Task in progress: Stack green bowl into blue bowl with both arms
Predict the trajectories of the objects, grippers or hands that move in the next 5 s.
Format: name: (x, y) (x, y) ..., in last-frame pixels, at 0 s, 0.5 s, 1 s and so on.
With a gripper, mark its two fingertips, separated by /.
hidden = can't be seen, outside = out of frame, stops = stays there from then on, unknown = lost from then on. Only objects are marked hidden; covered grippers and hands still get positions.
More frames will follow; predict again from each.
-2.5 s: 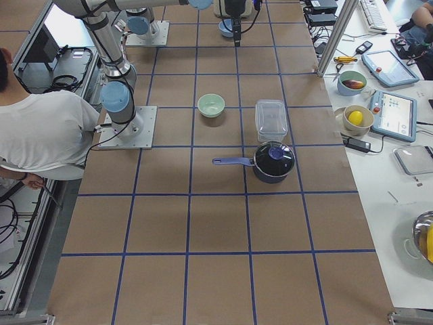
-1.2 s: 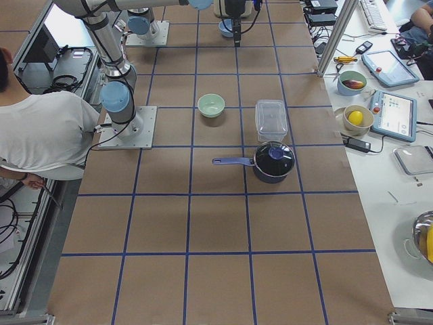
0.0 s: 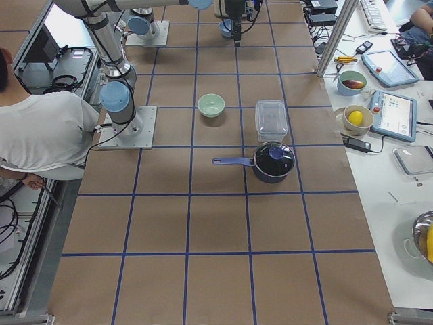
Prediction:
blue bowl: (229, 28) (235, 26) (234, 44) (232, 61) (231, 66) stops
robot's left gripper: (231, 34)/(231, 39) (234, 35)/(234, 36) (236, 49)/(236, 50) (232, 68)/(232, 69) (235, 65)/(235, 69) (246, 34)/(247, 42) outside/(235, 8) outside outside stops
robot's right gripper: (236, 33)/(238, 46) (236, 33)/(238, 46) (236, 33)/(238, 46) (236, 33)/(238, 47) (236, 33)/(238, 47) (236, 36)/(237, 49) (229, 66)/(233, 79) (222, 94)/(224, 108) (213, 106)/(214, 120) (209, 112)/(209, 123) (208, 121)/(208, 122)

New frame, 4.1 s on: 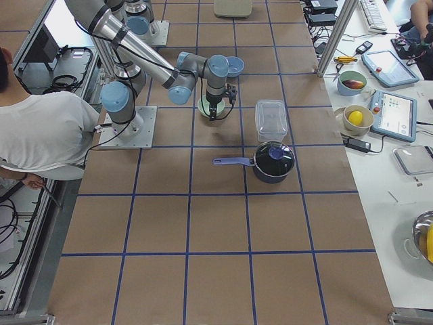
green bowl: (211, 106) (210, 107) (216, 103) (227, 95) (237, 76) (239, 64) (235, 61) (233, 63) stops
robot's right gripper: (212, 107)/(212, 121) (209, 114)/(209, 122) (209, 121)/(209, 122) (224, 110)/(224, 111) (238, 83)/(238, 84) (234, 70)/(233, 70) (232, 69)/(232, 70) (233, 71)/(233, 72) (234, 69)/(233, 74) (240, 63)/(239, 74) (240, 48)/(240, 60)

